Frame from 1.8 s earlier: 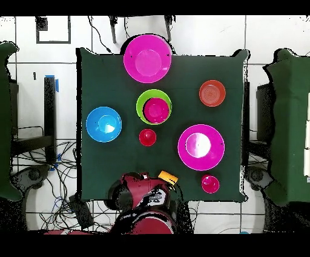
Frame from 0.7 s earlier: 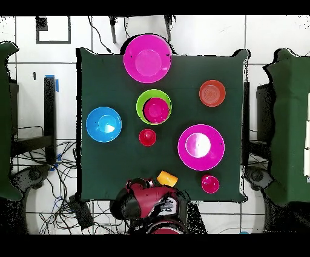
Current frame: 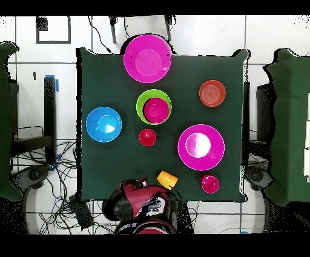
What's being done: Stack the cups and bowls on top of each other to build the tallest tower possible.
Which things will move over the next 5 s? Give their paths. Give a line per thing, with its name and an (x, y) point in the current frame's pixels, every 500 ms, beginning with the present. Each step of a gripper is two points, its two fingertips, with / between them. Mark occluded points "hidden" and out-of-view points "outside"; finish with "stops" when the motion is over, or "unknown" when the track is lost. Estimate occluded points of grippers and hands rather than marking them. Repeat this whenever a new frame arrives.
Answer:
gripper: (136, 179)/(145, 178) (134, 179)/(143, 178) (135, 174)/(144, 174) (136, 166)/(145, 165) (136, 160)/(145, 159) (136, 157)/(144, 156) (135, 154)/(144, 154) (135, 152)/(144, 152) (134, 149)/(143, 149) (134, 152)/(143, 152) (132, 151)/(141, 151)

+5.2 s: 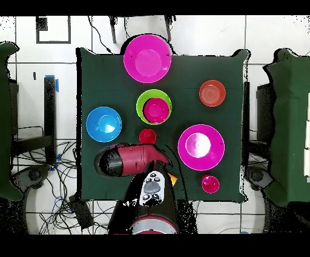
gripper: (129, 147)/(139, 147) (127, 140)/(136, 140) (128, 134)/(138, 134) (128, 128)/(138, 128) (130, 127)/(140, 127) (143, 131)/(153, 131) (150, 135)/(159, 135) (144, 135)/(154, 135) (139, 136)/(149, 135) (139, 136)/(148, 136) (138, 140)/(147, 139)

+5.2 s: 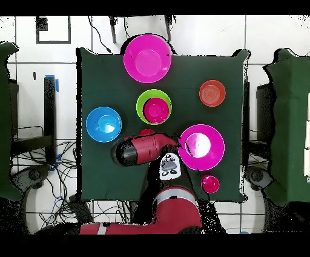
small red cup: (148, 138) (147, 139) (151, 141) (154, 143) (155, 143) hidden hidden (152, 157) (151, 159) (153, 152) (155, 133)
gripper: (138, 141)/(147, 140) (137, 143)/(145, 142) (139, 146)/(146, 146) (149, 145)/(149, 145) (149, 145)/(149, 145) (149, 148)/(149, 148) (149, 153)/(149, 153) (146, 153)/(146, 153) (143, 157)/(143, 157) (146, 151)/(146, 151) (147, 131)/(147, 131)

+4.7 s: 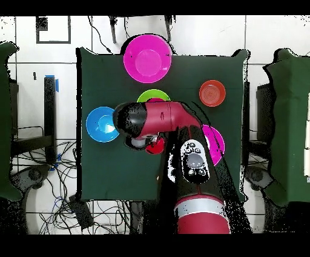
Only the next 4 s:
small red cup: (155, 145) (155, 126) (153, 117) (153, 114) (156, 114) (158, 114) stops
gripper: (147, 142)/(147, 142) (146, 122)/(146, 122) (144, 114)/(144, 114) (143, 111)/(143, 111) (148, 111)/(148, 111) (149, 111)/(149, 111) (149, 111)/(149, 111) (152, 108)/(152, 108) (153, 108)/(153, 108)

